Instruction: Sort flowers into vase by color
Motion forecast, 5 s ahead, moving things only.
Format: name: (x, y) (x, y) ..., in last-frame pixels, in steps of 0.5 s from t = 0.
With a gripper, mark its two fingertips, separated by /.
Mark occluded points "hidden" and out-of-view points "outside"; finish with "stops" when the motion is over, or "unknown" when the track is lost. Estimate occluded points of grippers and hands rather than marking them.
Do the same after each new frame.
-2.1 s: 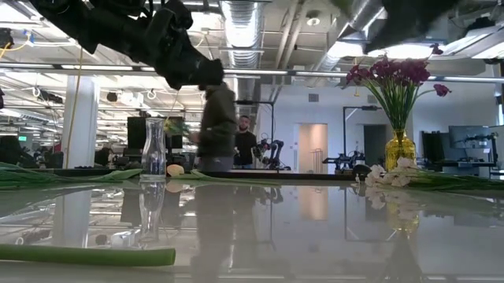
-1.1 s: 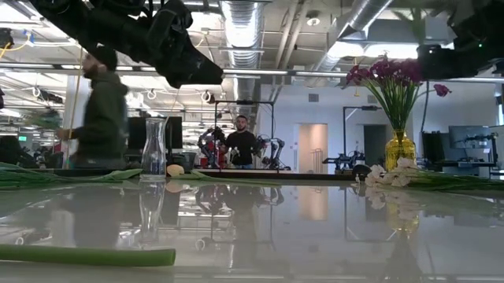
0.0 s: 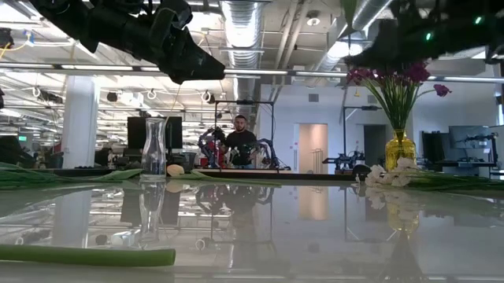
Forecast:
black tulip: (349, 17) (386, 24) (415, 31) (415, 35) (411, 41) (410, 51) (405, 64) (408, 69) (418, 70) (414, 73) (409, 75)
bunch of purple flowers: (396, 91) (396, 91) (396, 91) (396, 91) (395, 91) (397, 91) (399, 91) (401, 91) (403, 90) stops
robot's left gripper: (223, 75)/(224, 69) (221, 81)/(222, 76) (223, 78)/(224, 73) (223, 79)/(224, 73) (222, 79)/(224, 73) (222, 80)/(224, 74) (223, 79)/(224, 73) (222, 81)/(223, 75) (222, 81)/(223, 75) (222, 81)/(223, 75) (220, 84)/(220, 79)
robot's right gripper: (345, 63)/(345, 63) (391, 77)/(391, 77) (416, 66)/(416, 66) (414, 70)/(414, 70) (412, 78)/(412, 78) (413, 93)/(413, 93) (410, 104)/(410, 104) (402, 114)/(404, 115) (401, 107)/(411, 108) (397, 103)/(408, 106) (395, 107)/(405, 114)

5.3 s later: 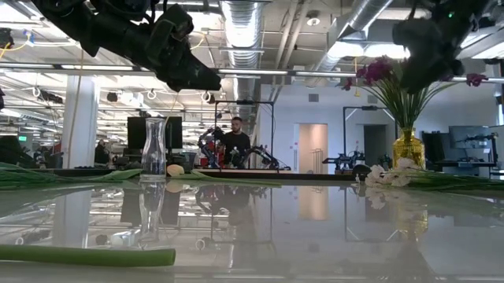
robot's left gripper: (220, 86)/(220, 80) (218, 89)/(218, 84) (217, 91)/(217, 86) (218, 90)/(216, 85) (217, 91)/(215, 86) (215, 96)/(213, 91) (207, 108)/(205, 102) (138, 162)/(141, 158) (93, 161)/(104, 163) (88, 183)/(104, 183) (89, 183)/(91, 183)
robot's right gripper: (402, 88)/(410, 94) (395, 69)/(401, 71) (393, 75)/(397, 79) (405, 37)/(407, 46) (397, 57)/(402, 59) (407, 60)/(411, 63) outside/(407, 8) outside (393, 61)/(387, 68) (374, 75)/(367, 82) (370, 68)/(364, 76)

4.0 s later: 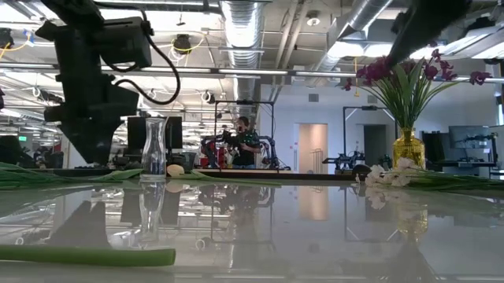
black tulip: (102, 176) (104, 176) (106, 176) (113, 158) (141, 112) (176, 48) (177, 16) hidden hidden hidden hidden
clear glass vase: (154, 150) (155, 150) (156, 150) (163, 150) (169, 150) stops
robot's left gripper: (93, 161)/(104, 163) (88, 183)/(104, 183) (89, 183)/(91, 183) (89, 156)/(89, 156) (87, 125)/(87, 125) (181, 14)/(181, 14) outside outside outside (238, 50)/(234, 41) (239, 56)/(236, 48)
robot's right gripper: (393, 61)/(387, 68) (374, 75)/(367, 82) (370, 68)/(364, 76) (375, 65)/(367, 75) (376, 45)/(366, 59) outside/(322, 2) outside outside outside outside outside

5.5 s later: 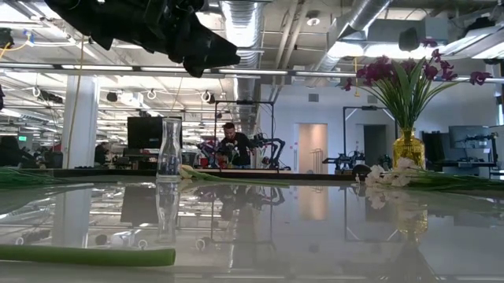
black tulip: hidden (410, 16) (409, 28) (411, 29) (412, 30) (422, 23) (414, 33) (412, 37) (412, 39) (413, 42) (414, 47)
robot's left gripper: (239, 59)/(236, 50) (238, 61)/(235, 51) (240, 55)/(238, 44) (237, 57)/(234, 45) (235, 62)/(232, 51) (237, 59)/(234, 48) (236, 60)/(233, 49) (234, 66)/(231, 56) (233, 68)/(230, 58) stops
robot's right gripper: outside (401, 10)/(402, 10) (402, 30)/(403, 30) (401, 52)/(402, 52) (402, 49)/(403, 49) (416, 27)/(417, 27) (409, 52)/(409, 52) (403, 54)/(404, 55) (407, 64)/(408, 64) (407, 54)/(408, 54) (407, 60)/(408, 61)

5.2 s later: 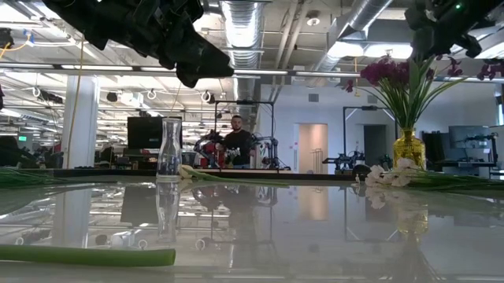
black tulip: (415, 84) (418, 84) (422, 85) (423, 85) (424, 86) (424, 86) (428, 85) (435, 82) (435, 79) stops
black tulip: (414, 49) (414, 56) (414, 64) (413, 69) (409, 74) (405, 78) (408, 75) (412, 72) (410, 74) stops
yellow glass vase: (408, 154) (409, 154) (409, 154) (409, 154) (409, 154) (409, 154) (412, 154) (419, 153) stops
robot's left gripper: (232, 71)/(228, 61) (231, 73)/(228, 63) (231, 73)/(228, 63) (230, 74)/(227, 65) (229, 77)/(225, 68) (229, 78)/(224, 69) (228, 78)/(224, 69) (229, 78)/(224, 70) (227, 81)/(222, 73) stops
robot's right gripper: (407, 63)/(407, 63) (410, 72)/(411, 72) (410, 76)/(411, 76) (407, 80)/(408, 80) (405, 85)/(406, 86) (403, 91)/(404, 92) (405, 85)/(406, 86) (406, 77)/(407, 78) (407, 87)/(408, 87) (403, 81)/(407, 83) (400, 53)/(407, 57)

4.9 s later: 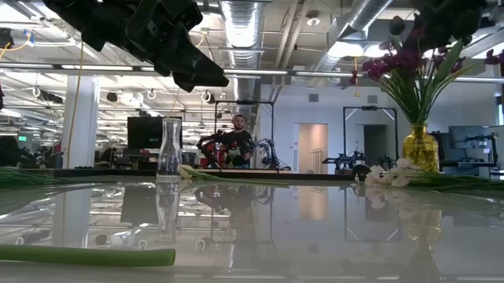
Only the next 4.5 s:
black tulip: (436, 77) (436, 77) (437, 76) (437, 75) (442, 73) stops
black tulip: (408, 72) (407, 73) (409, 79) (411, 83) (416, 84) (419, 84) stops
yellow glass vase: (420, 153) (420, 153) (422, 153) (425, 153) (430, 153) stops
robot's left gripper: (227, 81)/(222, 73) (226, 82)/(222, 75) (226, 83)/(221, 76) (225, 84)/(220, 77) (225, 84)/(221, 77) (226, 84)/(221, 77) (227, 86)/(224, 81) (227, 87)/(224, 82) (220, 97)/(216, 94) (220, 99)/(213, 96)
robot's right gripper: (400, 54)/(407, 58) (397, 53)/(401, 54) (404, 62)/(404, 62) (406, 71)/(406, 71) (410, 75)/(412, 75) (413, 53)/(424, 58) (402, 6)/(410, 18) outside outside outside/(497, 16)

